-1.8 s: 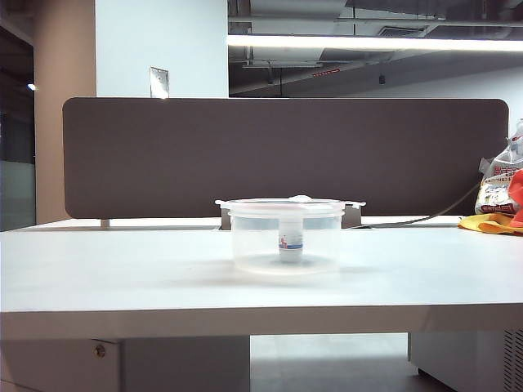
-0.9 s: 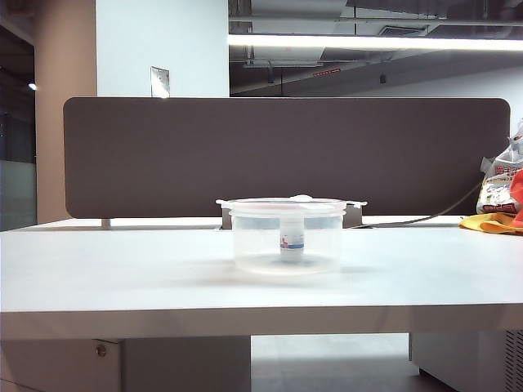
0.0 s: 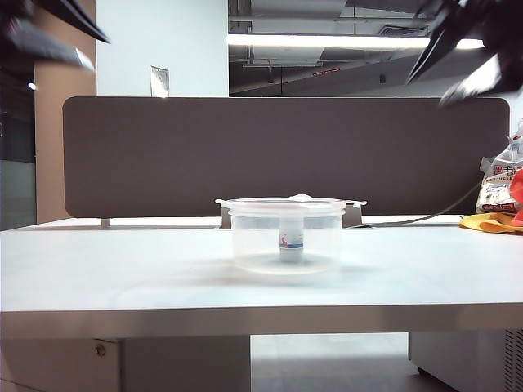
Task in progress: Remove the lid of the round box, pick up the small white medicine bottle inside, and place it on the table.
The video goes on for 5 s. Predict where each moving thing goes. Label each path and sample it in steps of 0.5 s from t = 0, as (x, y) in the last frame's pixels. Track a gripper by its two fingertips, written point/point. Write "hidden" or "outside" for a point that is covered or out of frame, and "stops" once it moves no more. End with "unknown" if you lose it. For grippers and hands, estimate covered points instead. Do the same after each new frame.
clear round lid with tabs: (287, 203) (287, 203) (287, 203) (284, 202) (279, 202) (274, 185) (259, 109) (314, 86) (403, 149) (407, 198) (409, 246)
clear round plastic box: (286, 239) (286, 239) (286, 239) (283, 239) (280, 240) (279, 240) (292, 237) (303, 235) (303, 235) (303, 235) (298, 235)
small white medicine bottle: (291, 238) (291, 238) (291, 238) (288, 238) (283, 239) (282, 239) (295, 236) (306, 234) stops
robot's left gripper: (91, 62)/(105, 43) (185, 179)/(205, 153) (199, 204)/(218, 178) (214, 222)/(227, 200) (219, 219)/(233, 196) (180, 207)/(195, 174) (143, 184)/(155, 152) (148, 179)/(158, 145) (186, 72)/(191, 53) (187, 30)/(196, 24) (192, 32)/(201, 27)
robot's right gripper: (409, 80)/(441, 103) (370, 178)/(398, 207) (364, 164)/(388, 193) (346, 185)/(364, 210) (345, 195)/(349, 200) (334, 161)/(336, 164) (305, 36)/(305, 40) (344, 47)/(344, 51) (430, 92)/(430, 95) (432, 142)/(434, 144) (438, 168)/(476, 183)

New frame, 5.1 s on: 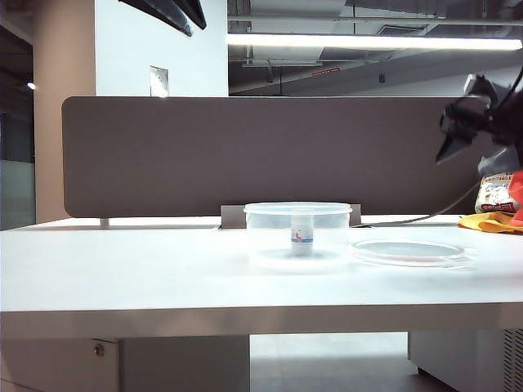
small white medicine bottle: (302, 234) (302, 234) (302, 234) (302, 234) (302, 234) (303, 233) (306, 232) (289, 200) (242, 169) (225, 216) (222, 232)
robot's left gripper: (191, 32)/(201, 27) (216, 44)/(227, 39) (240, 163)/(266, 158) (273, 169)/(303, 158) (290, 211)/(322, 202) (297, 220)/(322, 214) (301, 217)/(316, 213) (286, 186)/(301, 184) (230, 154)/(244, 152) (215, 197)/(230, 196) (217, 220)/(232, 219)
robot's right gripper: (435, 159)/(475, 174) (335, 143)/(373, 146) (377, 36)/(378, 36) (406, 22)/(408, 23) (412, 15)/(414, 16) stops

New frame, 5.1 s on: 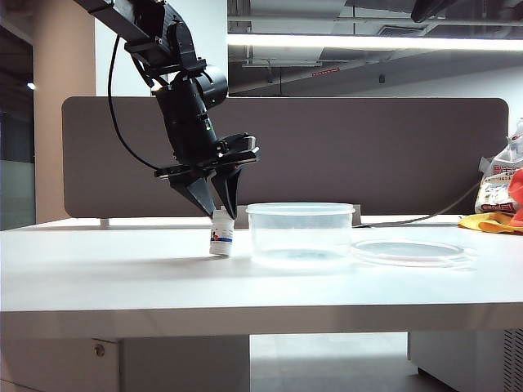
small white medicine bottle: (222, 233) (226, 229) (229, 229) (233, 234) stops
robot's left gripper: (217, 220)/(232, 218) (221, 218)/(235, 216) (222, 215)/(238, 214) (215, 208)/(243, 206) (187, 25)/(215, 18) (162, 9)/(190, 3) outside (2, 69)/(38, 54) outside outside outside
robot's right gripper: (416, 17)/(417, 17) (416, 17)/(417, 17) (415, 16)/(417, 16) (415, 16)/(416, 16) outside outside outside outside stops

